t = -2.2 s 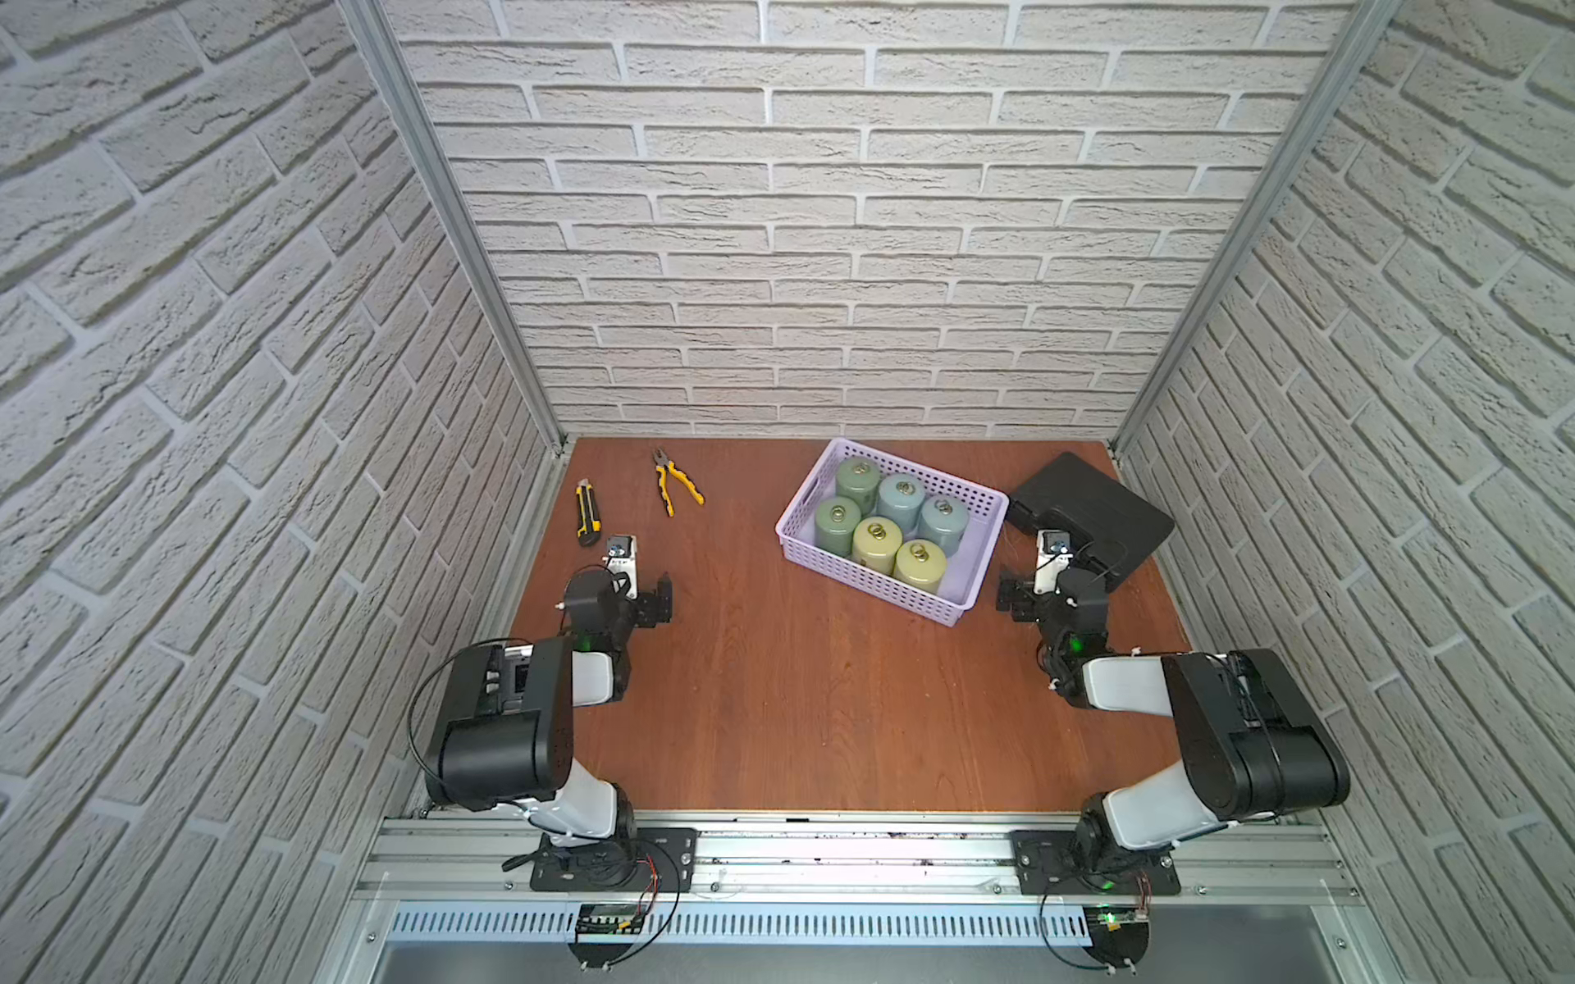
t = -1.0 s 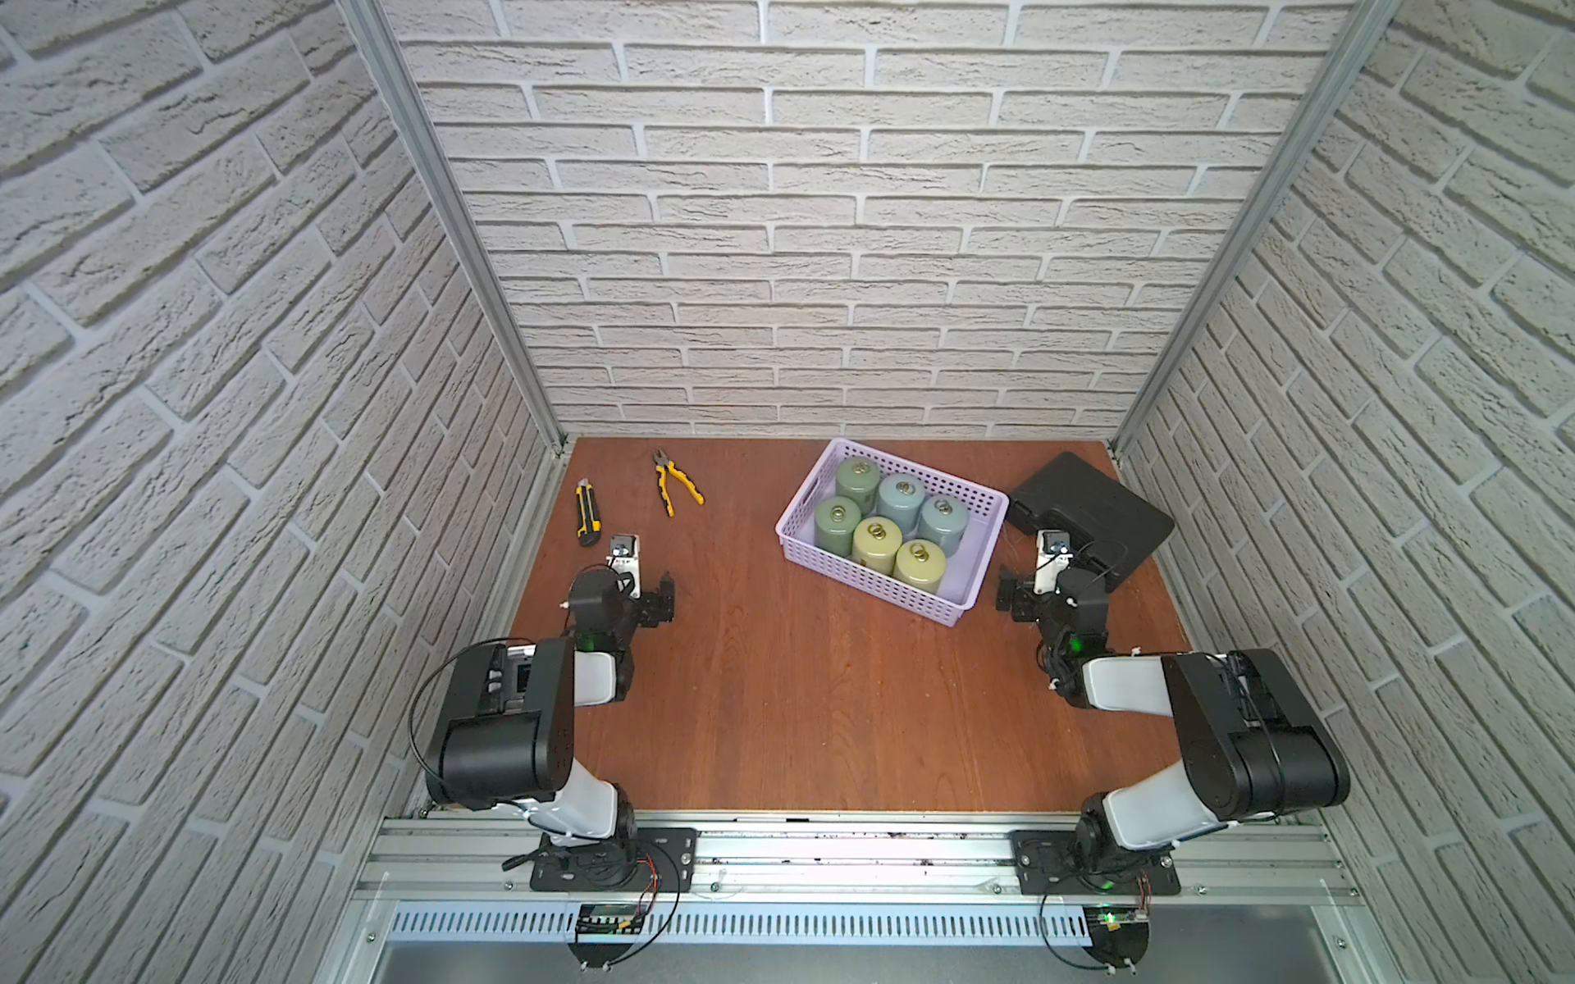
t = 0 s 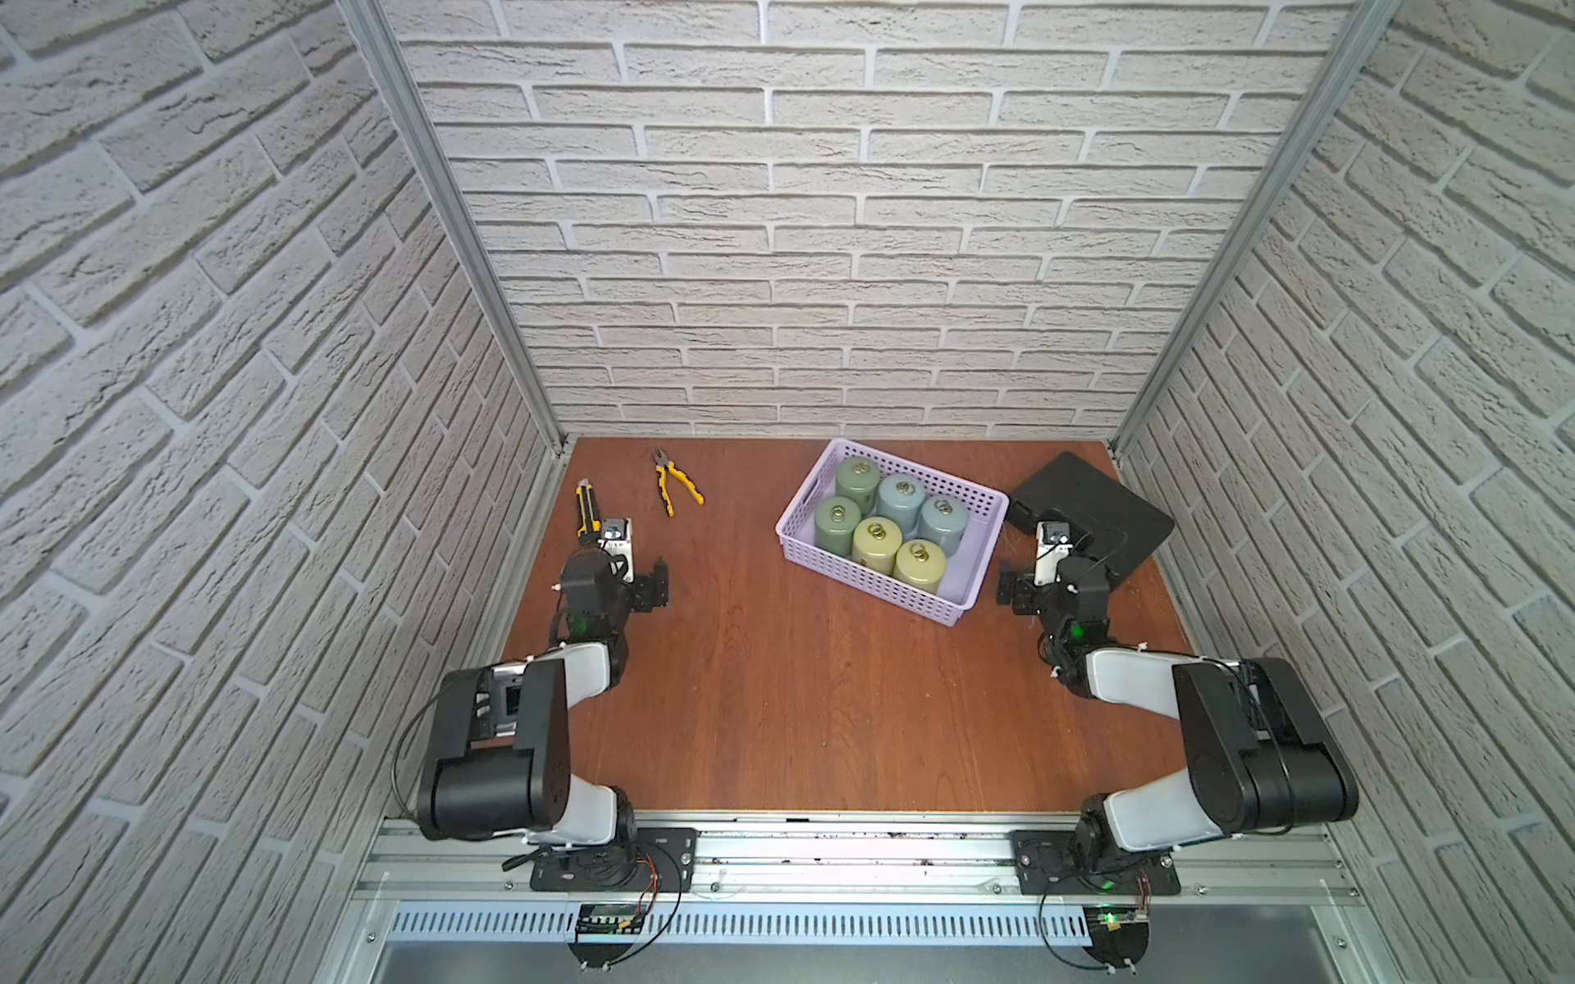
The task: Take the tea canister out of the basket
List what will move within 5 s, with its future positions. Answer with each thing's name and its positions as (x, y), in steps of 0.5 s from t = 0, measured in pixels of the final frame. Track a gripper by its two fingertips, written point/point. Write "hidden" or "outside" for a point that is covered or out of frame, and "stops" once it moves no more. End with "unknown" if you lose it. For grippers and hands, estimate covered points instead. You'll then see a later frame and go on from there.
green tea canister: (856, 485) (856, 485) (856, 485) (856, 485) (856, 485) (856, 485) (856, 485) (856, 485) (854, 485) (841, 485) (818, 488)
pale blue tea canister: (901, 502) (901, 502) (901, 502) (901, 502) (901, 502) (901, 502) (901, 502) (901, 502) (899, 501) (887, 495) (863, 493)
pale blue tea canister: (942, 522) (942, 522) (942, 522) (942, 522) (942, 522) (942, 522) (942, 522) (942, 522) (941, 520) (929, 509) (909, 503)
robot's left gripper: (603, 560)/(662, 562) (584, 528)/(645, 517) (617, 515)/(671, 495) (689, 504)/(738, 488) (713, 507)/(761, 494) (738, 502)/(778, 493) (764, 507)/(796, 501) (780, 514)/(803, 511) (791, 520)/(799, 519) (783, 530)/(790, 529) (763, 541)/(769, 539)
robot's right gripper: (1006, 561)/(1063, 563) (1012, 535)/(1072, 540) (995, 555)/(1044, 571) (990, 550)/(1033, 572) (981, 558)/(1013, 575) (975, 557)/(989, 564) (978, 559)/(986, 563) (978, 559)/(986, 563) (979, 558)/(986, 561) (974, 537)/(981, 539) (953, 522)/(959, 524)

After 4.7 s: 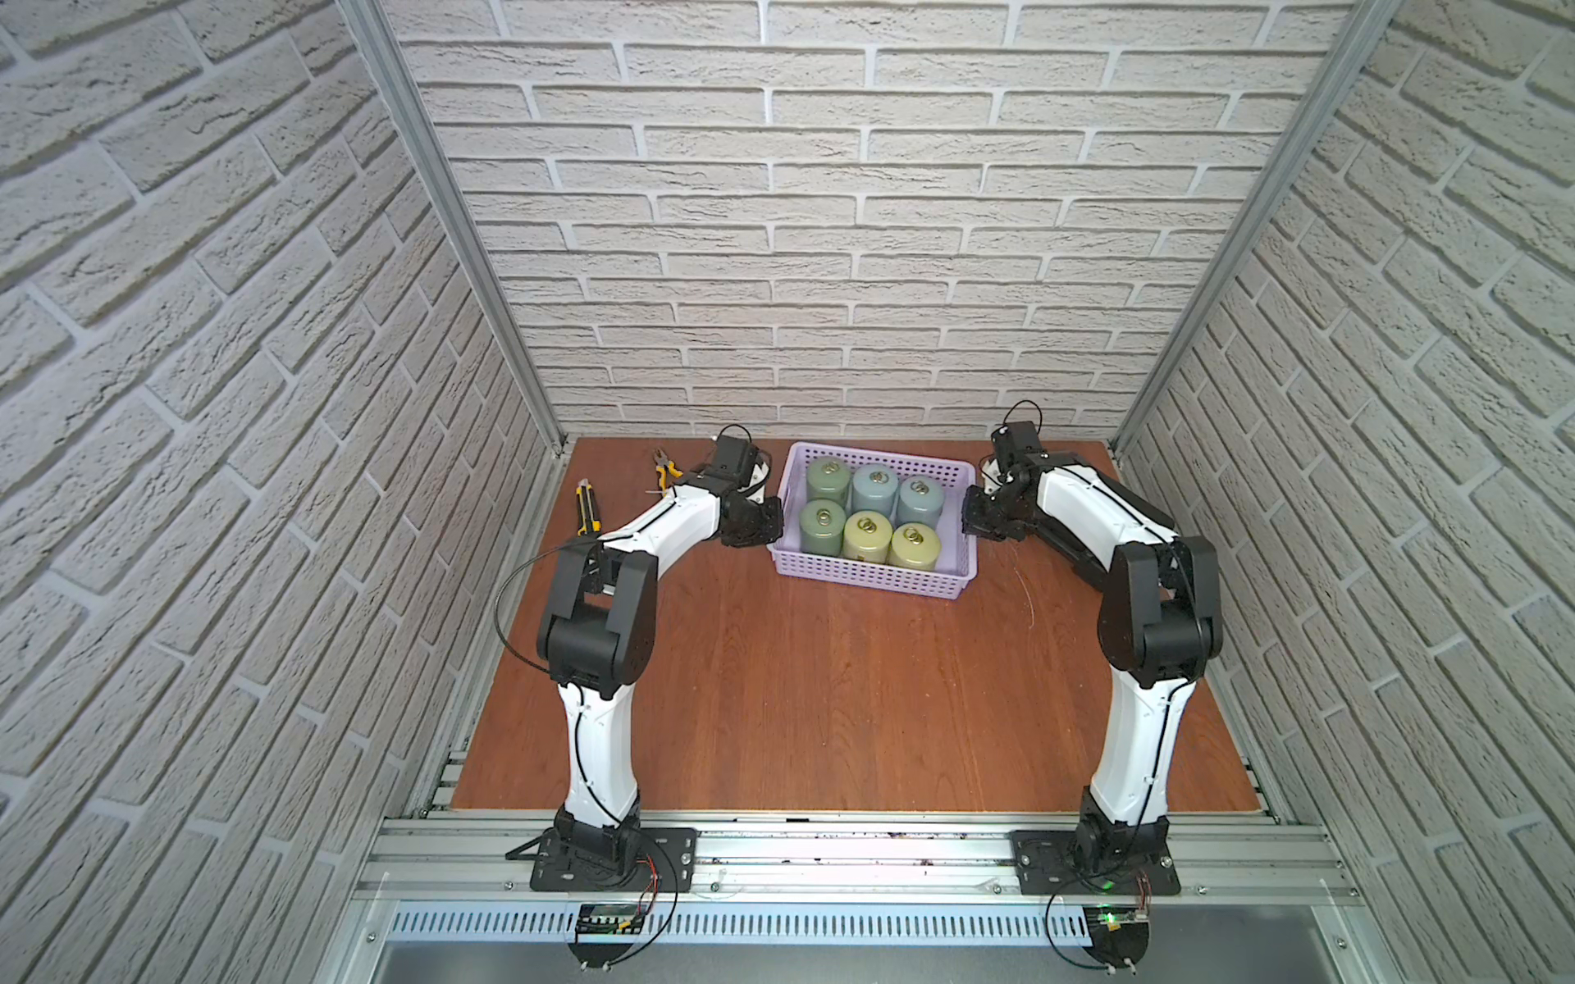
lavender plastic basket: (874, 519) (861, 519) (856, 531) (860, 546) (865, 560) stops
yellow tea canister: (913, 549) (903, 546) (901, 561) (906, 576) (911, 590) stops
green tea canister: (822, 526) (807, 531) (805, 546) (807, 563) (810, 578) stops
yellow tea canister: (866, 536) (854, 539) (851, 553) (856, 570) (859, 585) stops
green tea canister: (829, 485) (810, 490) (805, 502) (807, 517) (810, 531) stops
pale blue tea canister: (874, 492) (856, 494) (851, 507) (856, 520) (859, 533) stops
pale blue tea canister: (918, 504) (903, 502) (901, 514) (905, 528) (908, 540) stops
robot's left gripper: (774, 534)/(780, 533) (760, 544)/(766, 542) (756, 560)/(763, 558) (759, 578)/(766, 577) (761, 594)/(768, 593) (743, 608)/(772, 600) (713, 589)/(771, 574) (690, 600)/(751, 591) (683, 619)/(745, 613) stops
robot's right gripper: (965, 527)/(971, 529) (950, 523)/(956, 525) (948, 536)/(955, 538) (955, 552)/(962, 554) (960, 564)/(966, 566) (954, 560)/(976, 568) (950, 540)/(1003, 555) (927, 568)/(977, 557) (901, 600)/(951, 579) stops

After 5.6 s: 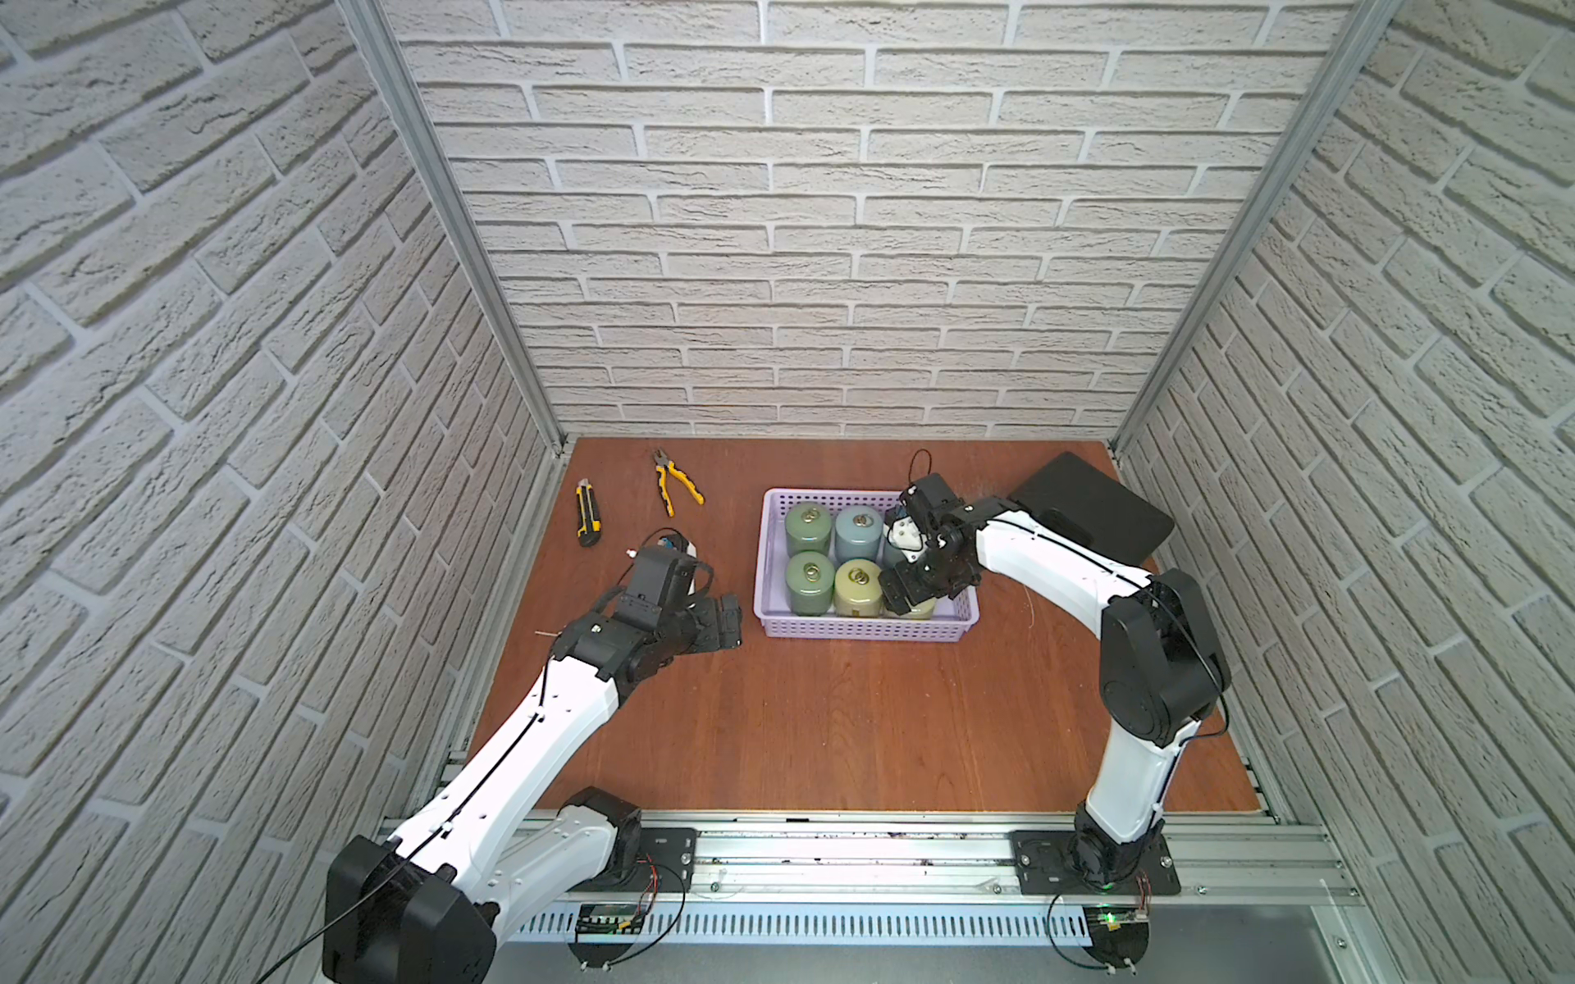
yellow tea canister: (911, 593) (911, 593) (914, 593) (919, 592) (928, 586) (926, 597) (905, 655) hidden hidden hidden hidden
robot's right gripper: (888, 604)/(933, 585) (888, 601)/(930, 584) (892, 596)/(935, 580) (895, 586)/(939, 569) (907, 579)/(953, 562) (905, 591)/(954, 571) (884, 652)/(934, 625) (854, 711)/(902, 676) (838, 758)/(884, 716) (835, 775)/(881, 734) (835, 780)/(881, 741)

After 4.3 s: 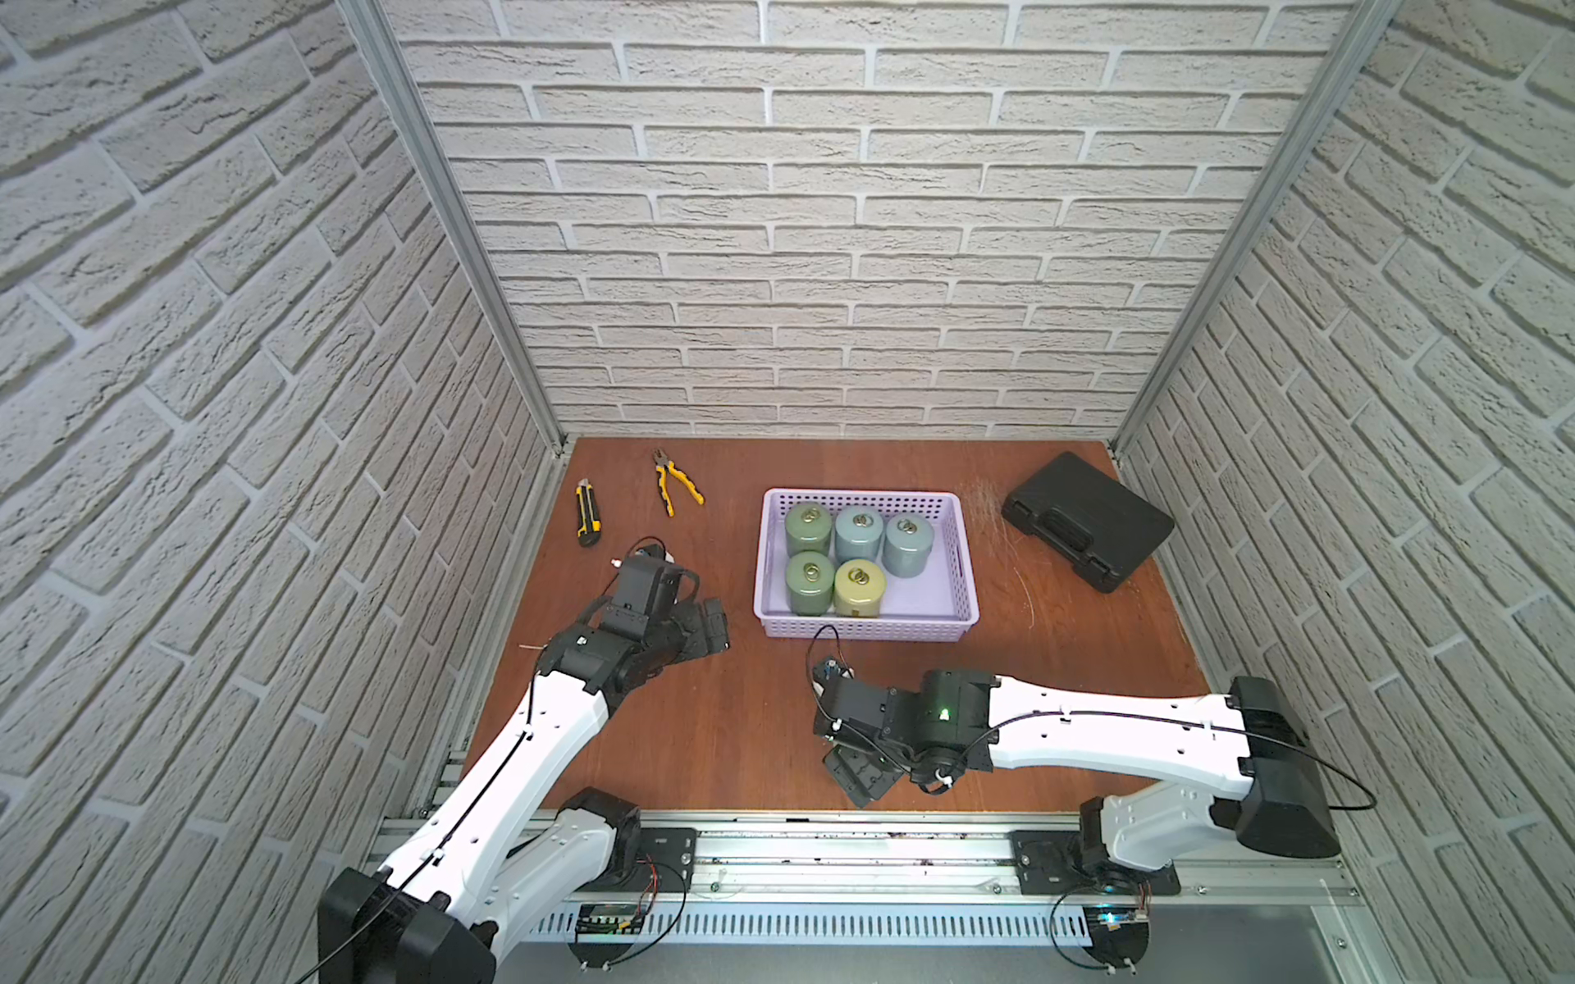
robot's left gripper: (661, 638)/(723, 621) (660, 641)/(722, 624) (661, 641)/(723, 624) (661, 642)/(723, 624) (664, 640)/(725, 625) (680, 610)/(742, 602) (724, 576)/(783, 583) (756, 562)/(809, 584) (775, 568)/(823, 600) stops
robot's right gripper: (835, 771)/(881, 730) (834, 778)/(880, 738) (835, 782)/(880, 743) (833, 783)/(879, 745) (830, 777)/(885, 733) (842, 732)/(903, 694) (912, 701)/(975, 683) (924, 693)/(989, 682) (929, 690)/(995, 680) stops

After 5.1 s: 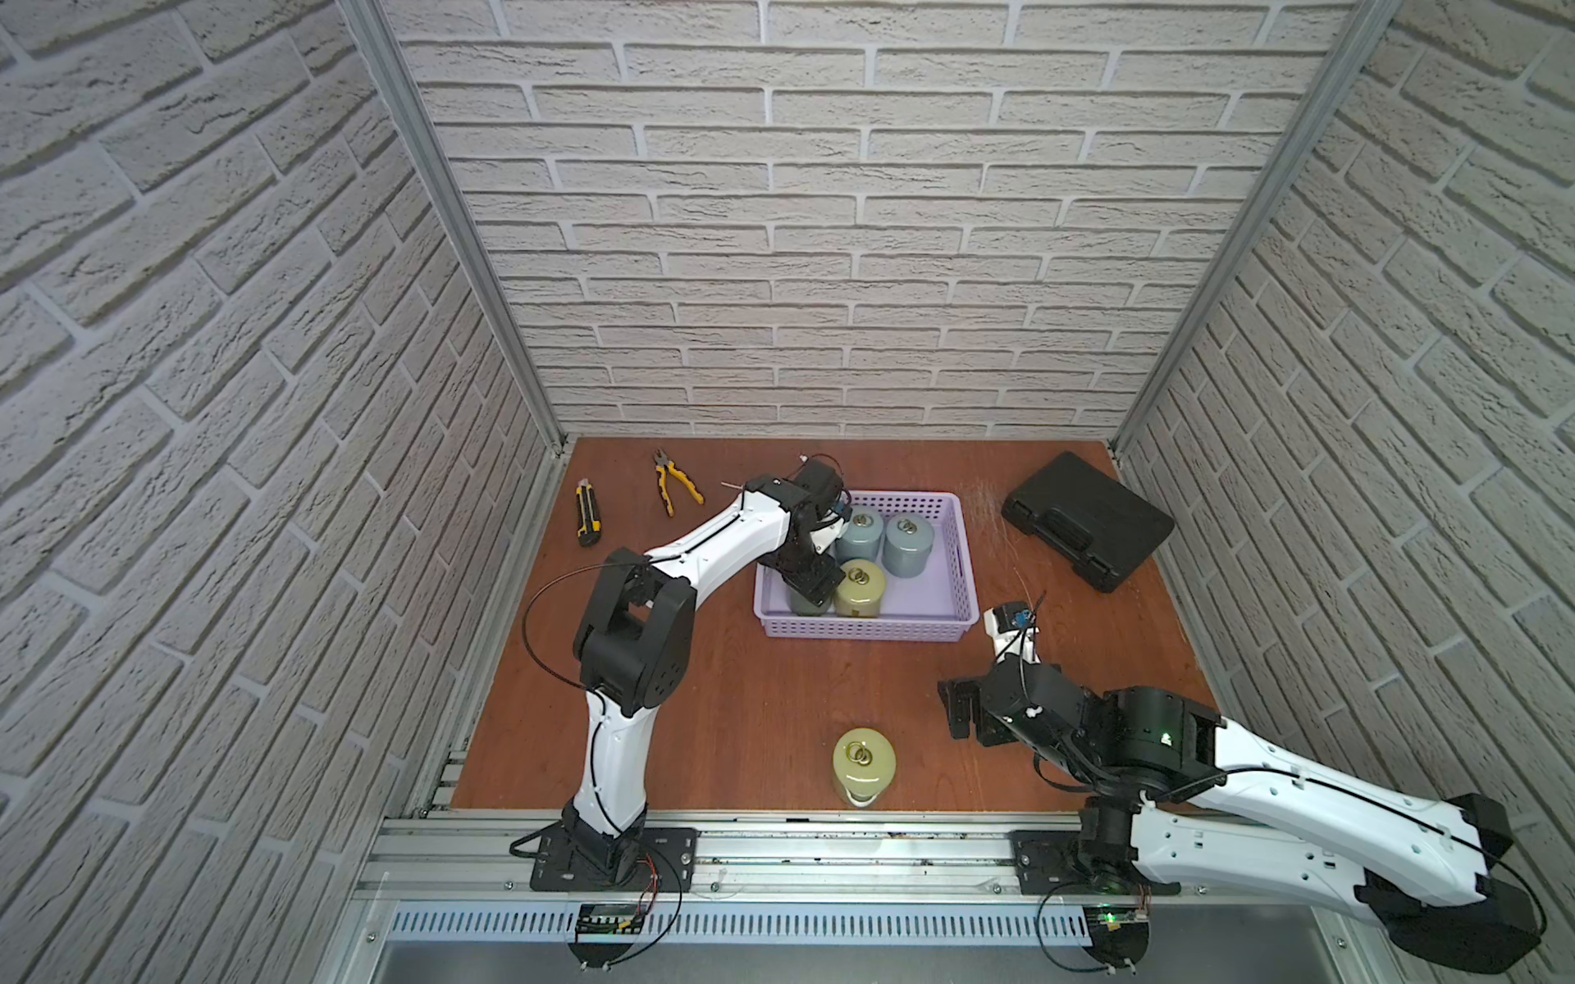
robot's left gripper: (786, 570)/(828, 600) (789, 571)/(829, 601) (793, 570)/(832, 598) (792, 571)/(831, 599) (786, 565)/(827, 594) (781, 560)/(822, 590) (772, 550)/(817, 579) (761, 561)/(810, 589) (756, 599)/(806, 628) (756, 637)/(808, 668) (752, 678)/(804, 712)

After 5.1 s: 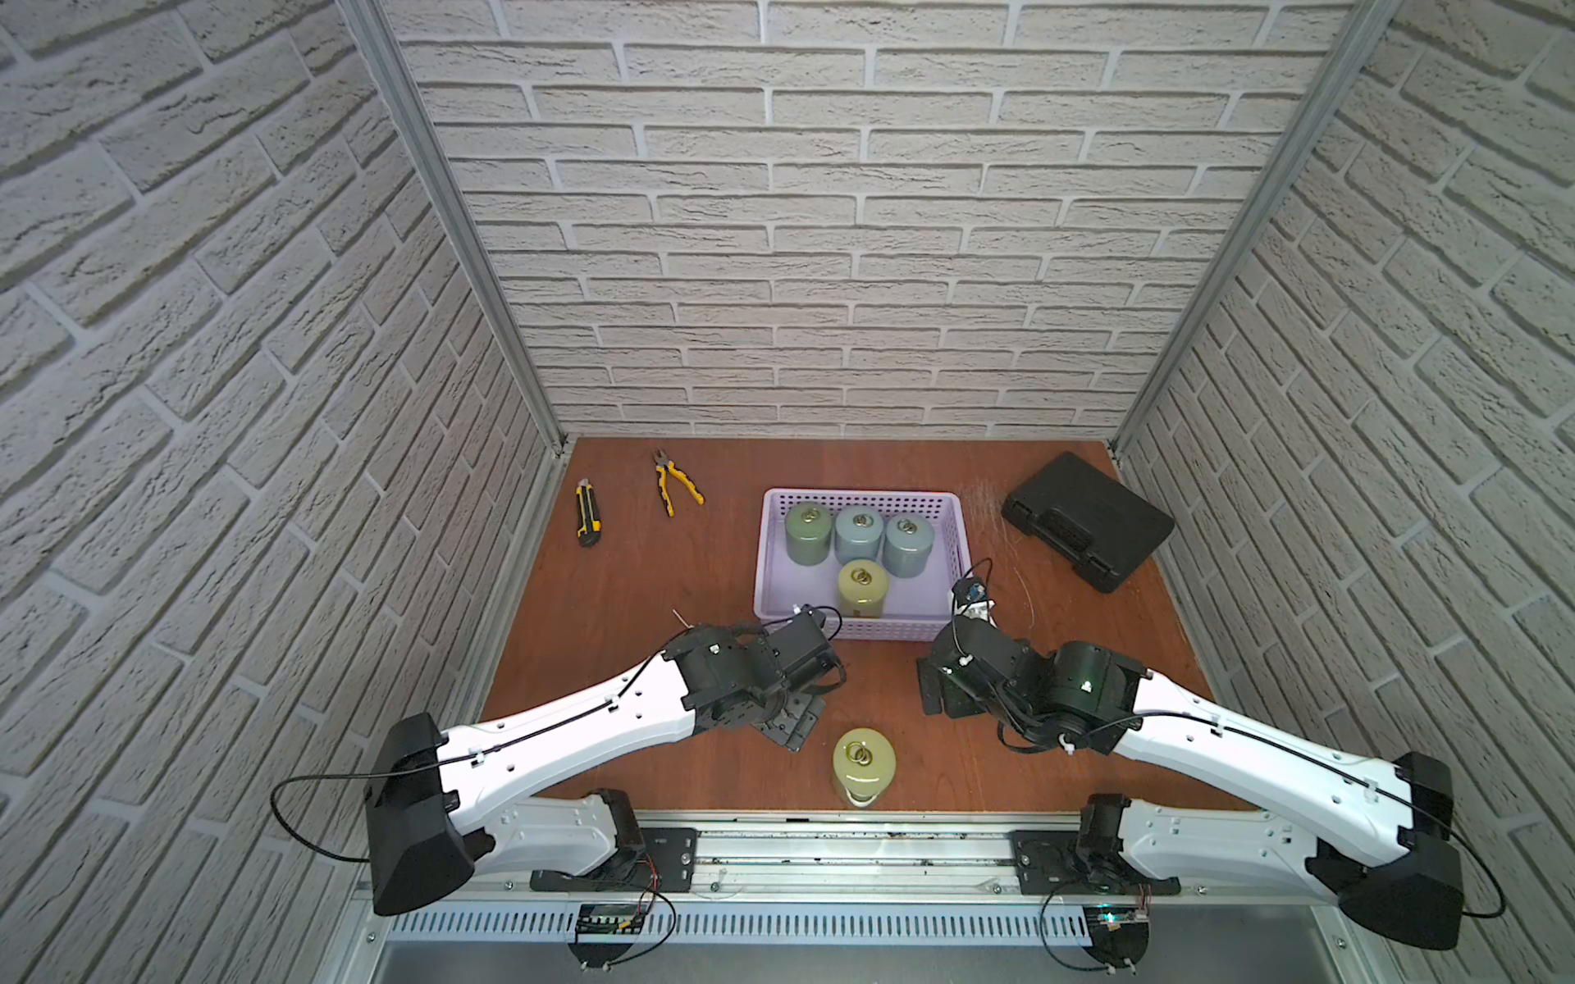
robot's left gripper: (752, 683)/(804, 716) (750, 712)/(804, 747) (752, 735)/(805, 770) (754, 750)/(808, 784) (751, 757)/(804, 790) (749, 756)/(811, 793) (734, 736)/(801, 765) (699, 692)/(769, 705) (683, 676)/(754, 685) stops
robot's right gripper: (919, 669)/(987, 659) (920, 668)/(988, 659) (921, 668)/(987, 660) (921, 671)/(988, 662) (922, 672)/(988, 662) (920, 670)/(988, 659) (901, 651)/(965, 637) (875, 622)/(938, 609) (851, 601)/(913, 592) (843, 587)/(902, 580) (835, 585)/(893, 576)

